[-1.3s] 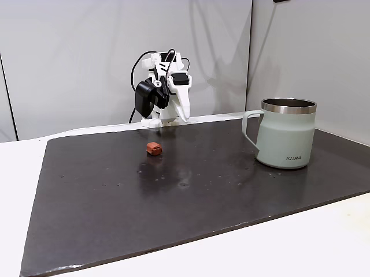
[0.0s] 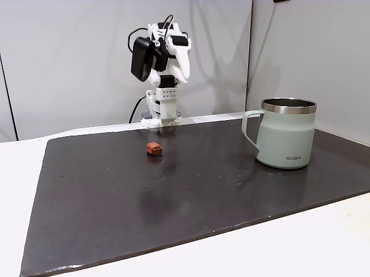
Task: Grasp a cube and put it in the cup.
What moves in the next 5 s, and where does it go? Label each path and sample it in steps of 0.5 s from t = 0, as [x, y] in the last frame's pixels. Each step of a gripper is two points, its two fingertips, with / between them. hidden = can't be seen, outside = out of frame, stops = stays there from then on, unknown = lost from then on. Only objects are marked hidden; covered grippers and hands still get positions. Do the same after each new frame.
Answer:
white robot gripper: [187, 78]/[186, 82] [175, 81]/[174, 83] [162, 85]/[161, 85] [160, 99]/[159, 98] [162, 107]/[158, 105] [162, 117]/[157, 115] [157, 131]/[154, 127] [156, 143]/[152, 139] [156, 154]/[152, 148] [155, 156]/[152, 151] [154, 153]/[153, 149]

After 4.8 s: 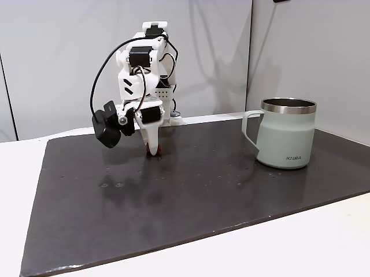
small red-brown cube: [153, 149] [153, 144] [158, 106] [160, 73] [180, 65] [221, 70] [263, 75] [283, 80] [289, 85] hidden hidden
white robot gripper: [154, 155]/[153, 151] [153, 150]/[153, 147] [159, 110]/[158, 109] [159, 72]/[160, 77] [179, 63]/[177, 69] [224, 67]/[216, 75] [268, 72]/[255, 81] [291, 77]/[275, 87] [298, 83]/[281, 91] [306, 77]/[283, 90] [312, 72]/[283, 89]

